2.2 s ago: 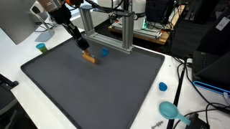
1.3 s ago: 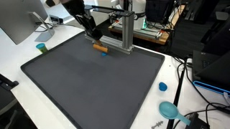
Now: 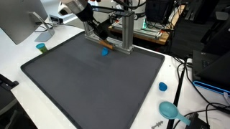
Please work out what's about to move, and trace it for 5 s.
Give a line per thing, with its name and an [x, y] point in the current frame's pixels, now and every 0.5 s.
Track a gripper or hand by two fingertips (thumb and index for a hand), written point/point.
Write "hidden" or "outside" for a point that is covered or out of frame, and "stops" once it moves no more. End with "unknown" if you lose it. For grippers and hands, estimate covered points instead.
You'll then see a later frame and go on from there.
wooden dough roller: [106, 44] [109, 47] [103, 48] [96, 49] [93, 51] [95, 55] [95, 56] [92, 58] [92, 58] [93, 58] [97, 56]
blue play dough: [105, 52] [105, 52] [101, 55] [97, 57] [94, 59] [94, 60] stops
gripper: [97, 30]/[101, 33] [100, 35]/[104, 38] [90, 40]/[94, 43] [83, 31]/[87, 35] [84, 34]/[88, 38] [87, 41]/[91, 45] [85, 42]/[89, 46] [82, 43]/[85, 47] [82, 43]/[85, 47] [83, 43]/[86, 46] [85, 42]/[89, 45]

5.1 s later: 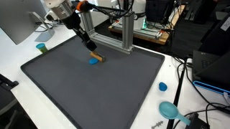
wooden dough roller: [97, 56] [95, 56] [92, 56] [90, 56] [91, 57] [92, 58] [93, 58] [92, 58] [89, 59] [83, 61] [78, 63]
gripper: [86, 42]/[90, 45] [86, 42]/[89, 45] [77, 38]/[81, 41] [82, 38]/[86, 41] [87, 38]/[90, 41] [86, 41]/[88, 44] [85, 41]/[87, 45] [85, 41]/[87, 45] [84, 41]/[86, 45] [81, 45]/[82, 48] [73, 44]/[75, 47]

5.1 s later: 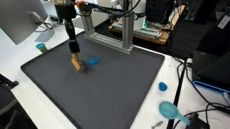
wooden dough roller: [77, 63] [85, 47] [90, 42] [86, 43] [88, 43] [90, 44] [91, 47] [93, 48] [94, 51] [93, 54] [91, 55]
gripper: [72, 42]/[74, 46] [76, 23]/[82, 24] [81, 19]/[89, 20] [78, 19]/[87, 21] [81, 21]/[91, 21] [84, 23]/[93, 22] [84, 27]/[93, 26] [85, 30]/[92, 28] [88, 37]/[95, 34] [85, 38]/[91, 35] [83, 41]/[90, 39]

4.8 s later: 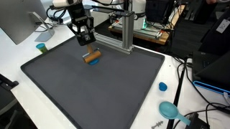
wooden dough roller: [91, 54] [91, 55] [92, 56] [97, 60] [99, 60] [92, 52] [92, 55] [93, 55] [94, 54] [94, 54] [91, 55]
gripper: [83, 40]/[90, 37] [83, 42]/[90, 39] [84, 42]/[90, 39] [90, 47]/[97, 43] [91, 46]/[98, 43] [86, 36]/[92, 33] [86, 42]/[92, 39] [82, 37]/[89, 34] [86, 39]/[93, 36] [85, 39]/[91, 37] [82, 38]/[88, 36]

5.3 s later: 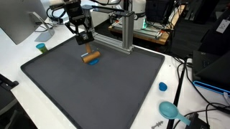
wooden dough roller: [90, 55] [92, 56] [93, 58] [95, 60] [95, 47] [94, 48] [93, 56] [92, 58] [94, 58] stops
human hand: outside outside [208, 1]/[202, 2] outside outside outside outside outside outside [227, 4]/[222, 8] [226, 5]/[221, 9]
gripper: [81, 39]/[88, 37] [82, 41]/[89, 39] [84, 43]/[91, 40] [88, 45]/[94, 43] [88, 27]/[95, 24] [90, 31]/[97, 28] [89, 43]/[96, 41] [87, 45]/[94, 43] [89, 46]/[96, 43] [90, 47]/[97, 45] [91, 48]/[98, 46]

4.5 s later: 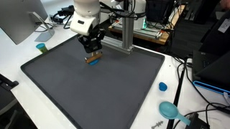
white VR controller: hidden hidden [229, 5] [229, 4] [228, 4] [225, 6] [222, 8] [220, 9] [218, 10] [215, 10] [210, 6]
human hand: [227, 4]/[222, 8] [226, 5]/[221, 9] [223, 5]/[218, 9] [223, 4]/[217, 9] [222, 4]/[216, 8] [219, 6]/[213, 12] [217, 7]/[211, 13] [217, 9]/[209, 14] [216, 10]/[208, 16] [213, 10]/[204, 15] [207, 8]/[200, 10]

